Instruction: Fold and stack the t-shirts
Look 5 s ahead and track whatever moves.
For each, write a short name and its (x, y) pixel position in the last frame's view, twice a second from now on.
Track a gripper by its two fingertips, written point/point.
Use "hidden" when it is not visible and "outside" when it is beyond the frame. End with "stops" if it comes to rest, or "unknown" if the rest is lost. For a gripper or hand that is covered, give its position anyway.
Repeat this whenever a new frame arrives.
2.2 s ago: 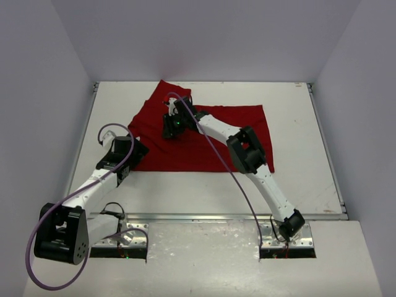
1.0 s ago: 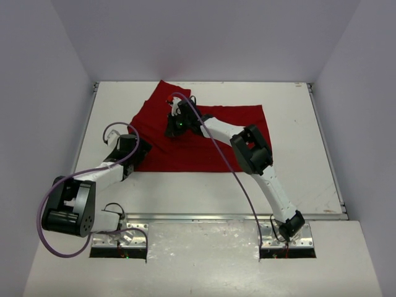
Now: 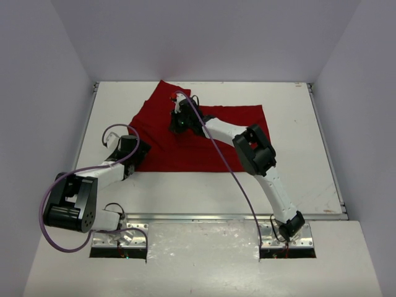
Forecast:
red t-shirt: (196, 134) (196, 134) (196, 134) (196, 135) (195, 137) (196, 145) stops
robot's left gripper: (135, 163)/(147, 147) (134, 164)/(145, 148) (133, 164)/(143, 147) (131, 143)/(144, 126) (134, 164)/(147, 149) (127, 180)/(139, 164) (127, 158)/(141, 141) (149, 79)/(166, 73) (150, 87)/(166, 85) (160, 88)/(165, 88) (163, 89)/(163, 89)
robot's right gripper: (170, 128)/(170, 128) (174, 130)/(175, 130) (175, 124)/(184, 121) (240, 142)/(258, 143) (248, 161)/(266, 163) (253, 176)/(271, 181) (254, 159)/(273, 163) (234, 160)/(251, 162) (232, 168)/(244, 165) (232, 167)/(244, 164) (232, 164)/(245, 162)

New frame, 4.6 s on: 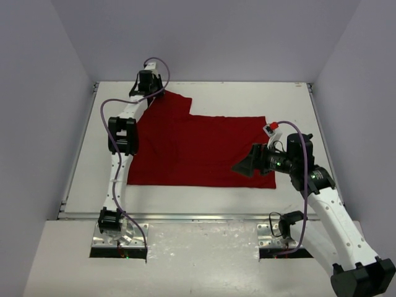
robot's left gripper: (161, 88)/(164, 88) (162, 86)/(162, 86) (156, 62)/(156, 62) (158, 72)/(158, 72) (158, 74)/(158, 74) (158, 74)/(158, 74) (159, 73)/(159, 73) (159, 74)/(159, 74) (160, 74)/(160, 74) (159, 78)/(159, 78) (153, 77)/(153, 77)
robot's right gripper: (232, 167)/(244, 164) (231, 160)/(246, 159) (242, 121)/(260, 126) (255, 112)/(271, 114) (265, 116)/(268, 116) (266, 112)/(266, 112) (264, 110)/(274, 111) (264, 120)/(271, 122) (267, 118)/(269, 119) (267, 116)/(267, 116) (268, 124)/(268, 124)

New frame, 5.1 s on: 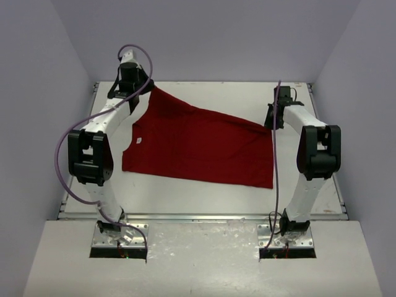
red t-shirt: (196, 142) (196, 148) (198, 153) (199, 156) stops
robot's left gripper: (152, 81)/(152, 81) (145, 91)/(145, 91) (142, 107)/(142, 107) (136, 120)/(136, 120) (134, 131)/(134, 131) (135, 141)/(135, 141) (133, 143)/(133, 143) (132, 144)/(132, 144) (130, 156)/(130, 156) (123, 170)/(137, 154) (127, 153)/(141, 136)
robot's right gripper: (268, 127)/(268, 127) (271, 135)/(271, 135) (272, 144)/(273, 145) (274, 152)/(274, 153) (275, 156)/(276, 156) (275, 160)/(275, 160) (270, 159)/(274, 160) (267, 163)/(268, 164) (270, 161)/(271, 162) (270, 160)/(272, 161) (208, 154)/(219, 151)

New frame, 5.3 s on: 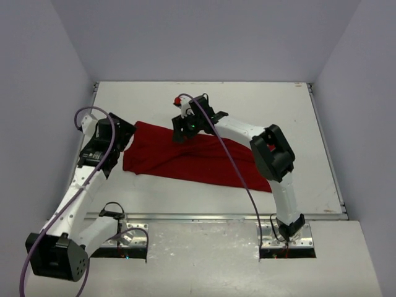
robot's left gripper: (118, 145)/(131, 127) (122, 149)/(140, 138) (124, 149)/(143, 139) stops
robot's right gripper: (173, 140)/(181, 135) (166, 143)/(169, 140) (166, 149)/(168, 146) (165, 147)/(165, 147) (163, 151)/(166, 148) (161, 147)/(162, 145) (160, 149)/(165, 143) (163, 149)/(164, 147) (167, 154)/(167, 154) (168, 162)/(168, 162) (175, 170)/(176, 169)

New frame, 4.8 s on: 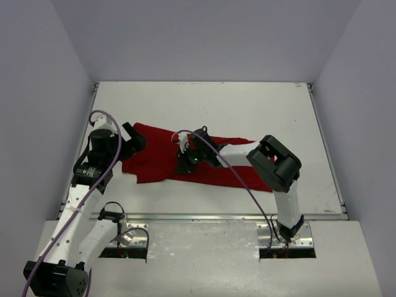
robot's left gripper: (126, 148)/(145, 139) (124, 149)/(143, 140) (125, 161)/(140, 149) (135, 163)/(141, 158) (138, 158)/(138, 158) (137, 142)/(137, 142) (135, 145)/(137, 143) (133, 155)/(138, 151) (137, 160)/(140, 158) (138, 157)/(140, 156) (140, 155)/(140, 155)
robot's right gripper: (175, 171)/(175, 171) (175, 169)/(177, 167) (183, 171)/(188, 166) (192, 170)/(198, 164) (192, 170)/(198, 165) (190, 170)/(196, 166) (177, 163)/(186, 159) (171, 169)/(180, 167) (173, 173)/(181, 171) stops

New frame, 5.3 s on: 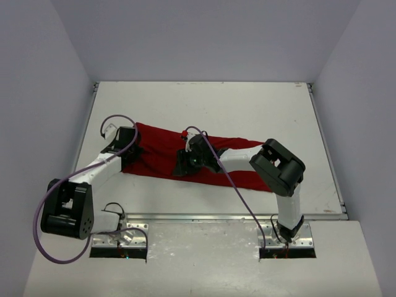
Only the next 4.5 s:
red t-shirt: (198, 158) (198, 158) (198, 158) (199, 158) (208, 151) (207, 147) stops
robot's left gripper: (137, 153)/(137, 153) (136, 166)/(136, 166) (130, 172)/(140, 163) (143, 172)/(152, 162) (150, 147)/(159, 140) (179, 104)/(189, 100) (179, 102)/(194, 98) (153, 146)/(171, 137) (176, 198)/(189, 194) (190, 202)/(191, 202)
robot's right gripper: (174, 174)/(181, 172) (173, 173)/(181, 171) (173, 167)/(181, 165) (219, 157)/(231, 154) (232, 158)/(244, 159) (206, 176)/(218, 180) (193, 168)/(204, 174) (222, 152)/(235, 156) (233, 196)/(244, 198) (235, 201)/(236, 201)

